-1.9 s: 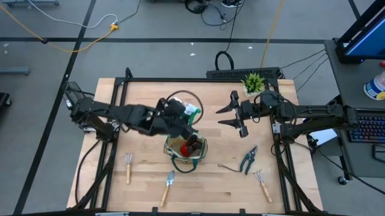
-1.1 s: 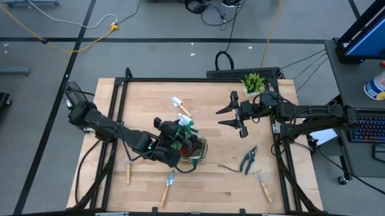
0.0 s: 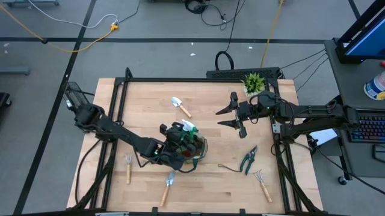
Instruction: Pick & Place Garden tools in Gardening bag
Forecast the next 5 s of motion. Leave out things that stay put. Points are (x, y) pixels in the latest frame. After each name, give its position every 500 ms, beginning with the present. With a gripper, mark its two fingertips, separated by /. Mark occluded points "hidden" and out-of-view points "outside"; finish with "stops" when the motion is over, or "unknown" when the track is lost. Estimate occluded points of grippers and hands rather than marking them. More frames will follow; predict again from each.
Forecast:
green spray bottle: (184, 139) (186, 140) (187, 141) (189, 140) (188, 138) (185, 137) (181, 137) (180, 137) (178, 138) (177, 139) (176, 141)
robot's left gripper: (187, 124)/(192, 128) (188, 126)/(193, 131) (190, 129)/(195, 136) (189, 128)/(195, 135) (186, 125)/(192, 133) (184, 126)/(190, 134) (179, 122)/(185, 130) (181, 123)/(186, 132) (184, 134)/(188, 142) (187, 137)/(189, 141) (172, 135)/(173, 136)

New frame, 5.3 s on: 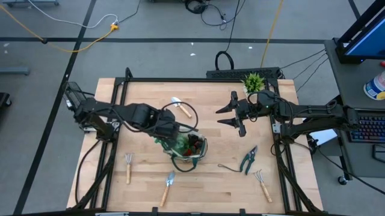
robot's left gripper: (164, 131)/(164, 131) (160, 129)/(165, 134) (156, 128)/(163, 135) (153, 130)/(160, 137) (153, 129)/(160, 136) (154, 132)/(160, 139) (158, 136)/(163, 143) (160, 140)/(161, 142) stops

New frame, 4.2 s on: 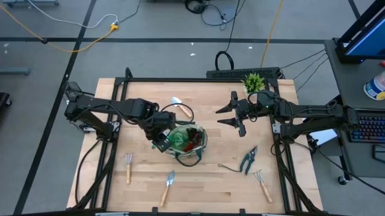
green spray bottle: (173, 139) (173, 138) (173, 138) (173, 138) (175, 140) (176, 141) (175, 140) (173, 141) (168, 145) stops
gardening bag with green handles: (186, 143) (186, 143) (185, 142) (184, 142) (184, 142) (184, 142) (184, 142) (184, 143) (180, 144) stops

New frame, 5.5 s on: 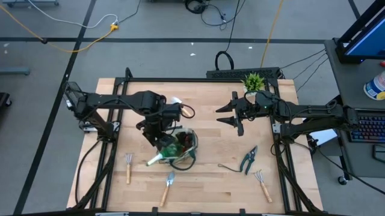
robot's left gripper: (152, 146)/(158, 150) (147, 144)/(152, 148) (145, 150)/(149, 157) (148, 155)/(152, 162) (146, 159)/(150, 166) (149, 159)/(153, 166) (149, 158)/(153, 165) (149, 152)/(153, 160) (150, 153)/(154, 160) (152, 152)/(155, 159) (152, 156)/(153, 158)

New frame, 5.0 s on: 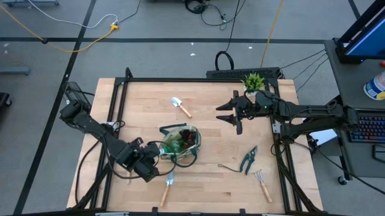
green spray bottle: (170, 148) (170, 148) (168, 139) (165, 138) (165, 134) (175, 135) stops
robot's left gripper: (152, 156)/(153, 158) (151, 156)/(153, 159) (149, 150)/(150, 152) (144, 147)/(145, 149) (146, 141)/(147, 143) (154, 141)/(156, 142) (154, 141)/(156, 142) (153, 143)/(154, 145) (153, 143)/(154, 145) (153, 144)/(154, 146) (156, 142)/(157, 144)
robot's right gripper: (216, 117)/(216, 110) (216, 117)/(216, 110) (216, 117)/(216, 110) (216, 117)/(216, 110) (216, 117)/(216, 111) (216, 119)/(216, 113) (208, 122)/(206, 115) (188, 131)/(184, 121) (175, 136)/(170, 124) (170, 139)/(165, 128) (167, 142)/(163, 131)

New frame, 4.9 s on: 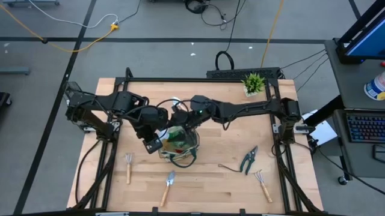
green spray bottle: (174, 138) (174, 138) (174, 138) (174, 138) (173, 138) (172, 137) (170, 135) (164, 134) (167, 136) (167, 139) (167, 142)
robot's left gripper: (154, 143)/(155, 145) (156, 142)/(157, 144) (154, 142)/(155, 144) (154, 142)/(155, 144) (154, 142)/(154, 144) (152, 139)/(154, 147) (142, 130)/(144, 138) (134, 123)/(135, 130) (129, 122)/(129, 130) stops
robot's right gripper: (168, 141)/(163, 130) (165, 140)/(161, 130) (163, 137)/(161, 130) (162, 134)/(161, 131) (162, 134)/(162, 132) (162, 133)/(161, 132) (159, 126)/(159, 124) (154, 126)/(154, 125) (161, 126)/(161, 124) (162, 131)/(162, 130) (161, 133)/(161, 131)

